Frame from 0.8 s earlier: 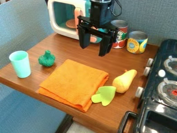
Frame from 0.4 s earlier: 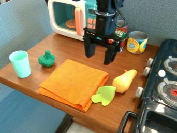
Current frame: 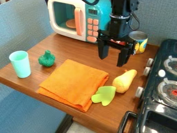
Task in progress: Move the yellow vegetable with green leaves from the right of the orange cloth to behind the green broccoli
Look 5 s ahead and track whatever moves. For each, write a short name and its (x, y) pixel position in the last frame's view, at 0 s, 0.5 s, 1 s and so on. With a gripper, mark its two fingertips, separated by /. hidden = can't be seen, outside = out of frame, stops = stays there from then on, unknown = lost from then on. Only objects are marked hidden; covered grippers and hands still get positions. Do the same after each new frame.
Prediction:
yellow vegetable with green leaves: (115, 87) (115, 87) (115, 87) (115, 87) (115, 87) (95, 70) (76, 53) (59, 39) (45, 27) (34, 30) (24, 32)
black robot gripper: (103, 58)/(119, 66) (107, 65)/(124, 73) (112, 72)/(129, 81) (115, 77)/(130, 85) (117, 81)/(128, 87) (97, 63)/(109, 68) (78, 45)/(89, 49) (61, 31)/(72, 35) (45, 20)/(57, 23) (35, 23)/(46, 26) (24, 26)/(35, 29)

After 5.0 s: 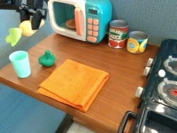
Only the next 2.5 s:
yellow vegetable with green leaves: (24, 32) (29, 43) (35, 49) (40, 54) stops
black robot gripper: (24, 26)/(35, 29) (29, 37)/(39, 40) (35, 44)/(44, 47) (40, 48)/(52, 51) (37, 40)/(51, 43) (35, 33)/(50, 37)

